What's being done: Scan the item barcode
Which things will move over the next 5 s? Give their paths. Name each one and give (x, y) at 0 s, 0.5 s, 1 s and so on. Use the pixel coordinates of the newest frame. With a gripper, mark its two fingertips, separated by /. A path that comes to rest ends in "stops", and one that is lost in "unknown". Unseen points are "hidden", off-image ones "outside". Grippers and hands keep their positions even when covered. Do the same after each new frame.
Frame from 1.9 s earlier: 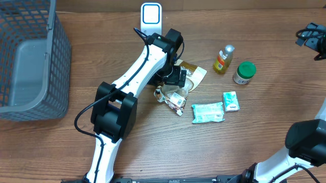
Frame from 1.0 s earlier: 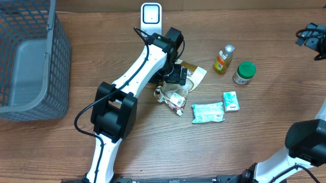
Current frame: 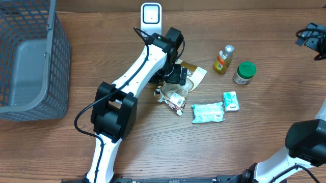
robot's left gripper: (159, 83)/(182, 84) (159, 83)/(182, 84) (159, 83)/(182, 84) (159, 83)/(182, 84) (159, 83)/(182, 84) (163, 84)/(186, 87) (183, 86)/(208, 94) (156, 71)/(189, 85) (102, 110)/(133, 138) (90, 118)/(124, 125) (88, 134)/(119, 130)

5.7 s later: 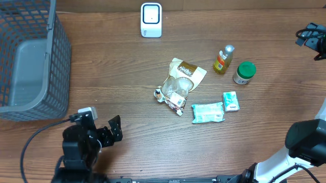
robot's left gripper: (92, 123)/(117, 117) (94, 114)/(118, 113) (90, 111)/(116, 111) (86, 109)/(114, 109) stops

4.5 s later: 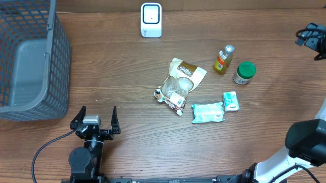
robot's right gripper: (304, 41)/outside (304, 36)/outside (298, 25)/outside (276, 27)/(315, 35) (274, 27)/(314, 34) (290, 41)/outside (272, 77)/(311, 84) (255, 104)/(287, 110) (243, 101)/(271, 103) (235, 100)/(263, 93) (227, 104)/(252, 99)

